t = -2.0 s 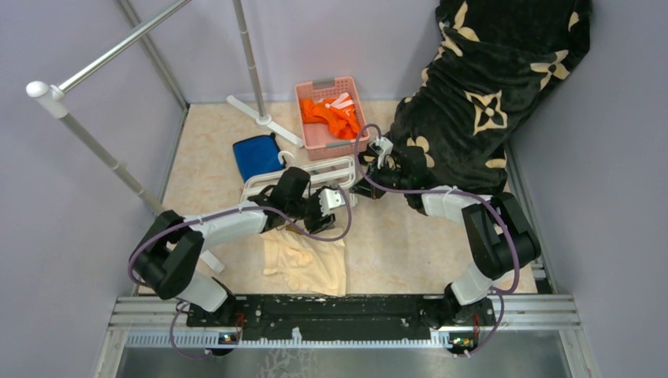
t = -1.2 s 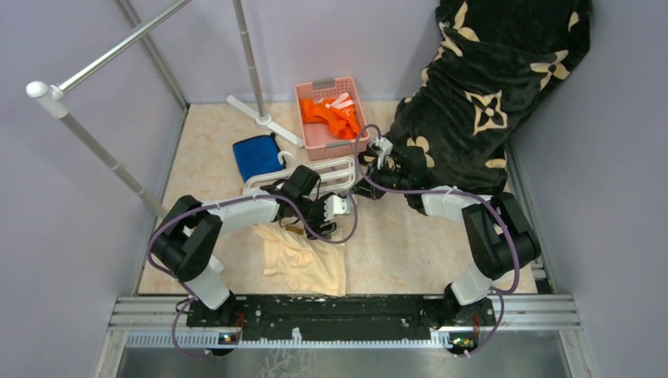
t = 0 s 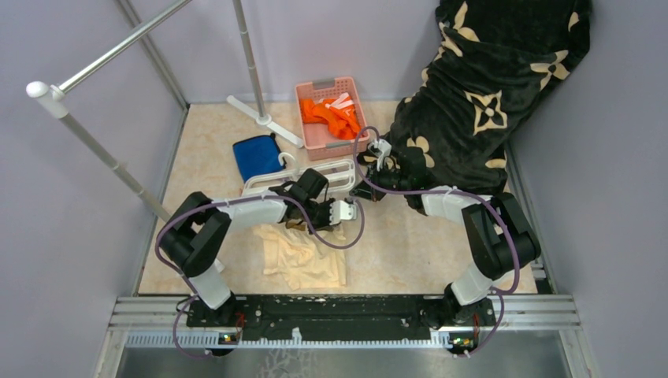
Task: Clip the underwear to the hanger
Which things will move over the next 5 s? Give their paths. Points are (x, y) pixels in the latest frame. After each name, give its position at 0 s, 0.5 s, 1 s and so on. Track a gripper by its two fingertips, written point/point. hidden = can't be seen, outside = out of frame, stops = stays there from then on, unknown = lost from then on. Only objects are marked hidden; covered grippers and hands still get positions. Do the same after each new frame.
cream underwear: (303, 255) (305, 250) (308, 244) (308, 247) (309, 249) (309, 251) (308, 251) (307, 251) (305, 248) (302, 243) (299, 238)
robot's left gripper: (332, 228)/(332, 228) (321, 210)/(321, 210) (329, 217)/(329, 217) (338, 247)/(341, 257) (333, 236)/(335, 254) (332, 222)/(332, 237) (333, 224)/(332, 239) (333, 234)/(331, 248) (329, 220)/(329, 220) (337, 235)/(337, 235) (342, 232)/(346, 251)

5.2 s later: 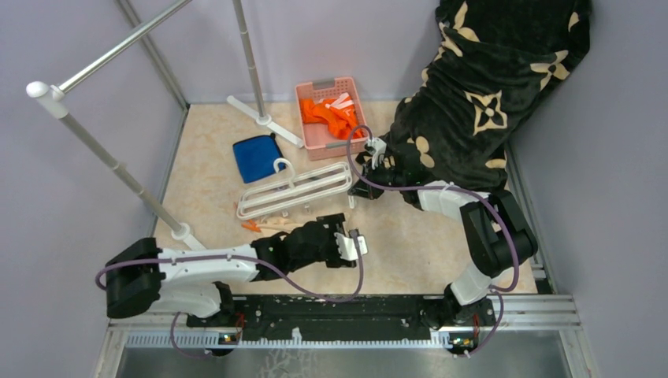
robot's left gripper: (343, 219)/(351, 247) (328, 205)/(336, 232) (334, 221)/(334, 245) (333, 232)/(332, 250) (332, 239)/(331, 252) (329, 241)/(328, 249) (328, 239)/(328, 239) (325, 217)/(325, 217) (335, 245)/(336, 260) (331, 231)/(333, 248) (339, 243)/(336, 260)

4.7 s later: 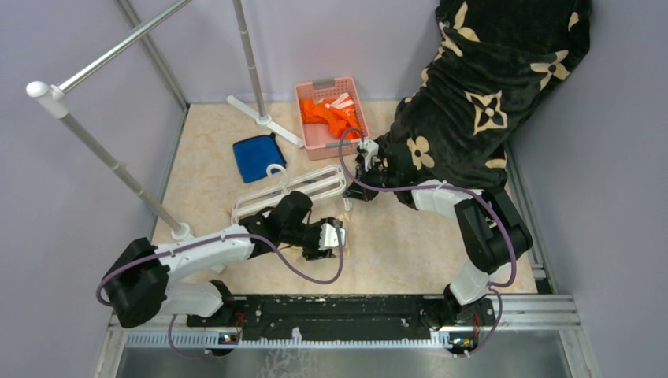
white clip hanger: (289, 195) (289, 195) (289, 195) (288, 196) (288, 196) (287, 197) (286, 196) (284, 206) (283, 213) (284, 215) (282, 218)
cream underwear: (299, 232) (299, 232) (299, 232) (299, 232) (299, 232) (299, 234) (299, 239) (300, 242) (300, 243) stops
robot's left gripper: (337, 239)/(335, 256) (340, 238)/(337, 255) (331, 247)/(330, 258) (325, 248)/(324, 260) (323, 230)/(323, 249) (321, 242)/(320, 249) (327, 233)/(327, 233) (328, 231)/(328, 231) (329, 229)/(329, 229) (328, 229)/(328, 229) (333, 231)/(334, 238)
robot's right gripper: (344, 193)/(344, 193) (344, 194)/(344, 193) (344, 193)/(344, 193) (343, 194)/(343, 194) (343, 194)/(343, 194) (342, 197)/(342, 197) (340, 191)/(340, 191) (336, 200)/(336, 200) (334, 202)/(334, 202) (335, 206)/(335, 206) (334, 211)/(334, 211)

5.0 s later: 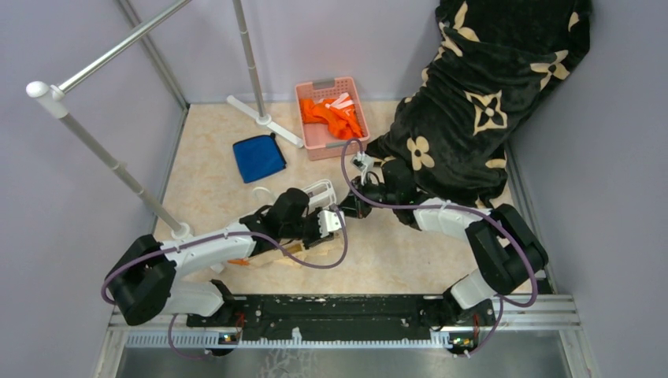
white clip hanger: (282, 218) (281, 219) (280, 219) (278, 216) (276, 218) (275, 223) (275, 225) (276, 227) (282, 236) (287, 246) (292, 250)
cream underwear: (296, 246) (294, 247) (294, 247) (292, 247) (292, 249) (292, 252) (294, 253) (295, 254) (299, 258) (303, 264) (307, 266)
robot's left gripper: (332, 231)/(333, 238) (335, 227)/(338, 240) (320, 211)/(333, 231) (317, 211)/(329, 231) (318, 213)/(329, 236) (321, 220)/(329, 241) (320, 218)/(330, 240) (322, 221)/(325, 226) (331, 218)/(337, 233) (332, 221)/(339, 237) (330, 225)/(344, 241)
robot's right gripper: (334, 211)/(334, 211) (334, 212)/(335, 212) (336, 214)/(336, 214) (332, 210)/(332, 210) (332, 209)/(332, 209) (332, 214)/(333, 214) (331, 210)/(332, 210) (334, 211)/(335, 211) (346, 194)/(347, 194) stops

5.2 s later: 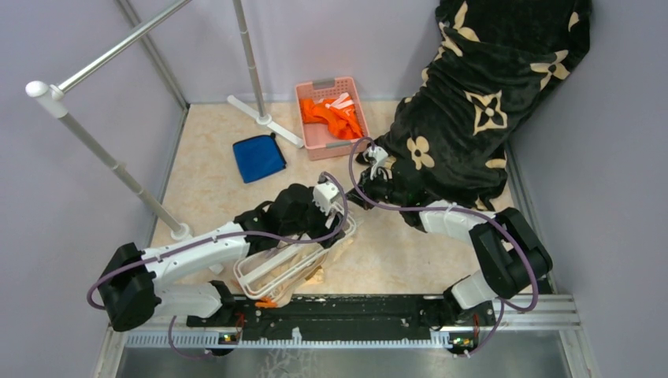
white clip hanger: (293, 251) (294, 251) (294, 251) (294, 251) (294, 251) (297, 249) (307, 239) (319, 227) (329, 224) (329, 222) (325, 210)
cream underwear: (308, 266) (308, 266) (308, 266) (308, 266) (308, 266) (309, 266) (310, 266) (311, 265) (314, 261) (313, 260) (310, 247)
robot's left gripper: (328, 217)/(344, 234) (313, 196)/(334, 208) (279, 198)/(303, 198) (274, 200)/(299, 199) (275, 200)/(300, 200) (277, 198)/(302, 199) (279, 197)/(304, 199) (279, 202)/(306, 201) (272, 245)/(297, 233) (271, 257)/(296, 244) (268, 232)/(294, 222)
robot's right gripper: (345, 195)/(345, 195) (345, 198)/(348, 196) (341, 198)/(347, 194) (343, 215)/(351, 209) (341, 224)/(350, 217) (345, 221)/(349, 219) (354, 201)/(358, 201) (373, 194)/(377, 195) (386, 203)/(392, 204) (383, 210)/(391, 210) (376, 211)/(384, 211)

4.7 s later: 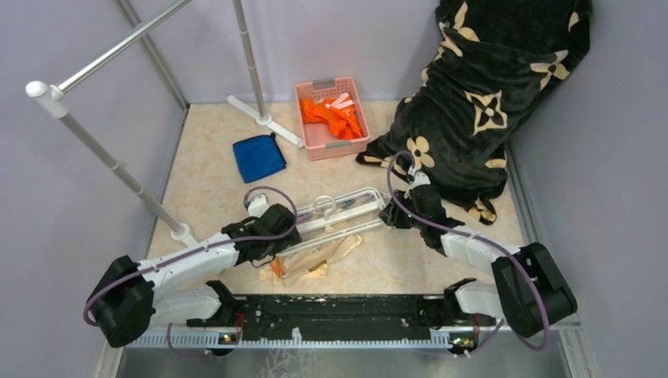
white clip hanger: (328, 221) (323, 201) (322, 191) (322, 189) (322, 189) (322, 189) (323, 190) stops
cream underwear: (312, 259) (308, 236) (307, 228) (307, 227) (307, 227) (307, 227) (312, 228) (317, 230) stops
robot's left gripper: (272, 247)/(297, 235) (266, 218)/(292, 209) (257, 187)/(284, 178) (263, 176)/(291, 175) (265, 174)/(292, 175) (264, 175)/(292, 177) (272, 166)/(298, 173) (277, 164)/(302, 172) (288, 169)/(310, 181) (356, 180)/(359, 205) (372, 199)/(371, 216)
robot's right gripper: (380, 214)/(387, 215) (372, 205)/(382, 206) (371, 189)/(388, 186) (354, 215)/(365, 204) (341, 235)/(349, 224) (342, 231)/(347, 226) (350, 222)/(350, 221) (362, 230)/(370, 225) (380, 175)/(395, 174) (402, 183)/(415, 187) (409, 183)/(423, 187)

